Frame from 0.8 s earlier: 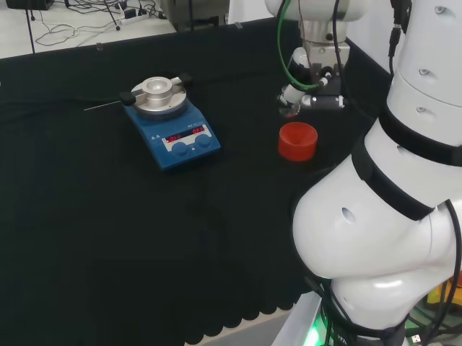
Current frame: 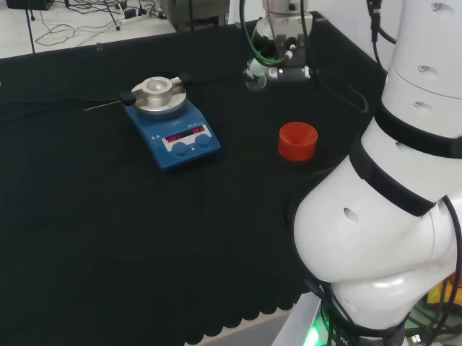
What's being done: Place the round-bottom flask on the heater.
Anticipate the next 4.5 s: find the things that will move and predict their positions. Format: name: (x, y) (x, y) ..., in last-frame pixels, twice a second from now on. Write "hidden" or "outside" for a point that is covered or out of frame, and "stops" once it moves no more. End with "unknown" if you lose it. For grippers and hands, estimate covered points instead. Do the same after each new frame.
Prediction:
clear glass round-bottom flask: (255, 79) (230, 70) (205, 63) (183, 66) (168, 68) (160, 74) (155, 79) (156, 82) stops
robot's hand: (258, 73) (233, 58) (207, 55) (184, 58) (169, 59) (156, 65) (155, 70) stops

